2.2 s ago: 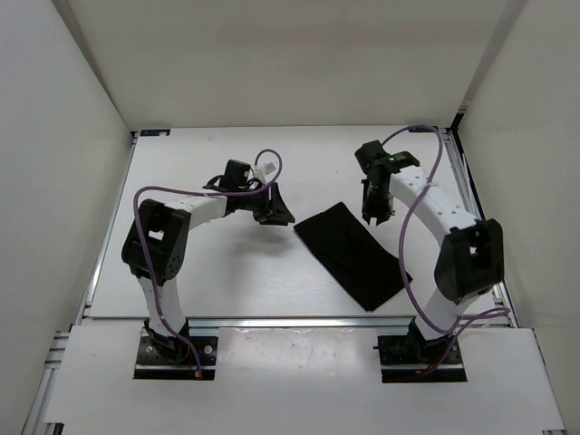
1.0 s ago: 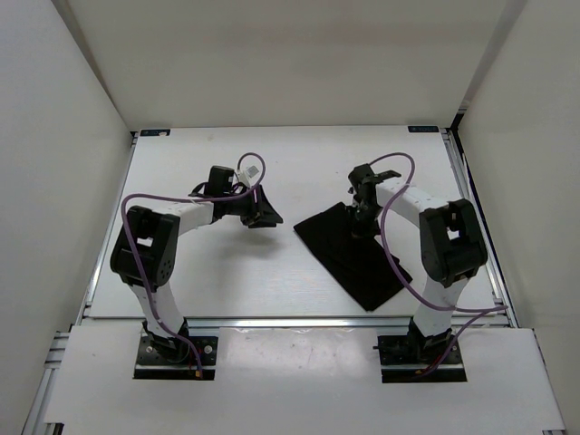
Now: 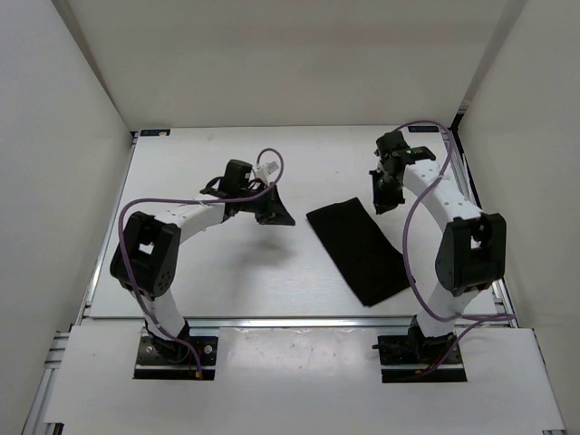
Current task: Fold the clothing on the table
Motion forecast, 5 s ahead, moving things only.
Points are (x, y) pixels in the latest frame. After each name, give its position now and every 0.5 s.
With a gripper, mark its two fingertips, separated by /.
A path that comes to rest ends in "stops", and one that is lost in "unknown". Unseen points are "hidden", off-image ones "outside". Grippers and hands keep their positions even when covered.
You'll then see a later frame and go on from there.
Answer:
black garment: (361, 251) (361, 252) (361, 253) (353, 250) (323, 245) (300, 243) (302, 245) (307, 243) (318, 242) (328, 243) (332, 244)
robot's left gripper: (294, 223)/(294, 223) (328, 208)/(328, 208) (344, 217)/(344, 217) (329, 217)/(329, 217) (267, 229)/(267, 229) (260, 242)/(260, 242) (262, 244)/(262, 244) (262, 245)/(262, 245) (260, 213)/(263, 213) (269, 241)/(270, 241) (287, 247)/(288, 247)
robot's right gripper: (378, 213)/(379, 213) (376, 274)/(376, 274) (377, 256)/(377, 256) (380, 233)/(380, 233) (373, 255)/(380, 259) (363, 265)/(372, 271) (352, 253)/(360, 259) (348, 250)/(348, 250) (367, 248)/(367, 248) (368, 251)/(368, 251) (381, 242)/(381, 242)

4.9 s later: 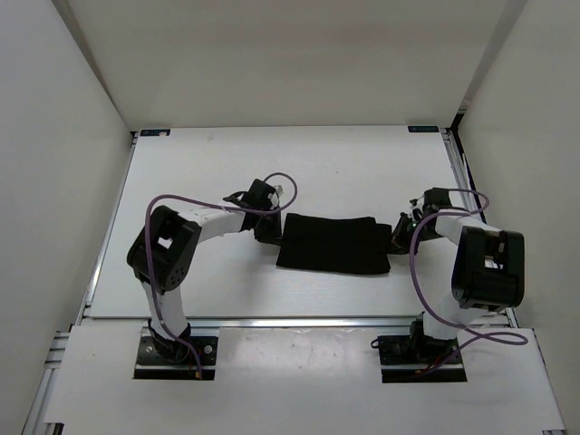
black garment: (334, 245) (324, 243) (315, 243) (308, 241) (304, 242) stops
robot's left gripper: (282, 244)/(283, 243) (288, 249)/(289, 249) (287, 248)/(288, 248) (281, 243)/(282, 243) (280, 242)/(281, 242) (273, 238)/(274, 238) (272, 237)/(272, 237) (271, 238)/(272, 237) (256, 236)/(257, 236) (280, 217)/(290, 214) (288, 233)/(298, 230)
robot's right gripper: (381, 251)/(381, 251) (345, 230)/(345, 230) (313, 228)/(313, 228) (298, 232)/(298, 232) (287, 233)/(291, 236) (292, 212)/(299, 219) (296, 214)/(302, 220) (299, 205)/(310, 208) (294, 221)/(306, 221) (324, 213)/(337, 214) (348, 226)/(361, 228)

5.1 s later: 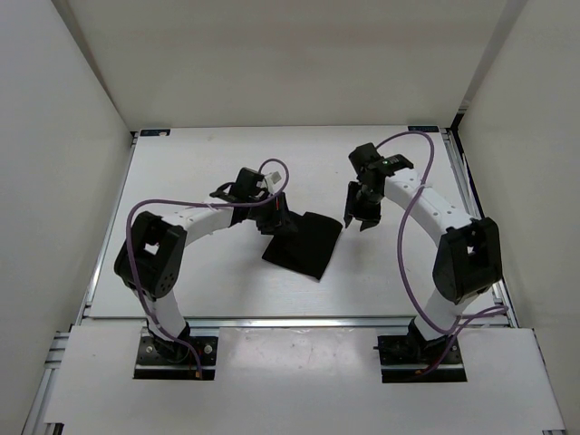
black garment: (303, 245) (303, 244) (303, 244) (289, 237) (285, 237) (289, 238) (290, 238) (285, 237) (279, 236) (278, 236) (284, 237)
robot's left gripper: (287, 233)/(297, 231) (288, 236)/(299, 234) (299, 235)/(299, 235) (289, 220)/(289, 220) (291, 235)/(291, 235) (324, 235)/(324, 235) (307, 225)/(307, 225) (276, 230)/(276, 230) (270, 235)/(270, 235) (254, 211)/(263, 207) (253, 232)/(256, 231)
robot's right gripper: (347, 226)/(360, 229) (345, 232)/(357, 235) (347, 236)/(358, 238) (344, 238)/(355, 241) (341, 240)/(342, 240) (347, 254)/(347, 254) (342, 257)/(342, 257) (318, 238)/(323, 241) (295, 247)/(297, 247) (289, 245)/(293, 245) (293, 248)/(297, 249)

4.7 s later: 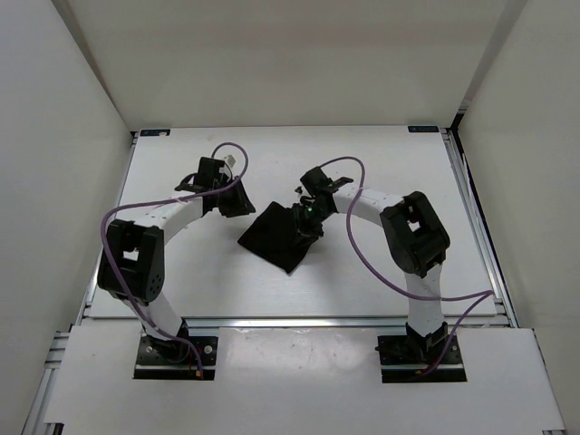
black garment: (278, 237) (288, 237) (302, 240) (302, 239) (300, 238) (300, 238) (300, 238) (300, 238) (298, 239) (295, 240) (292, 239)
robot's left gripper: (249, 212)/(255, 210) (257, 233)/(260, 232) (282, 257)/(284, 257) (270, 247)/(273, 246) (267, 243)/(269, 242) (254, 237)/(256, 236) (251, 241)/(253, 240) (250, 241)/(251, 240) (259, 242)/(261, 241) (269, 240)/(271, 239) (268, 239)/(270, 238)
robot's right gripper: (290, 247)/(294, 248) (302, 247)/(306, 247) (327, 229)/(338, 230) (302, 239)/(314, 235) (289, 237)/(303, 231) (291, 245)/(305, 238) (285, 250)/(298, 241) (300, 245)/(300, 245) (301, 233)/(301, 233) (293, 239)/(293, 239) (282, 232)/(282, 232)

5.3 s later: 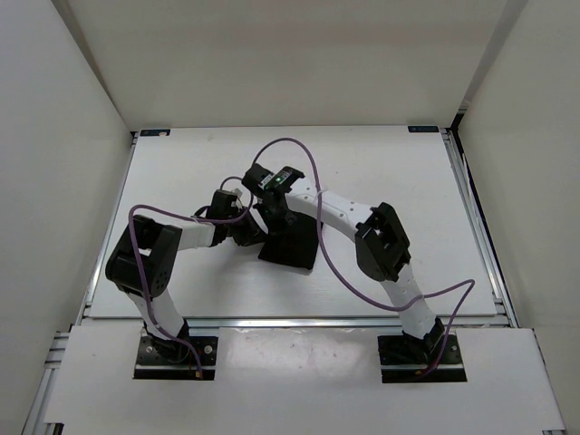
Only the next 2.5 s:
robot's left gripper: (267, 239)/(268, 238) (264, 239)/(266, 237) (249, 212)/(250, 211) (274, 256)/(274, 256) (271, 256)/(271, 256) (232, 257)/(251, 245)
robot's right gripper: (279, 236)/(279, 236) (263, 242)/(272, 238) (294, 221)/(294, 221) (338, 227)/(338, 227) (346, 225)/(350, 226) (372, 228)/(381, 233)

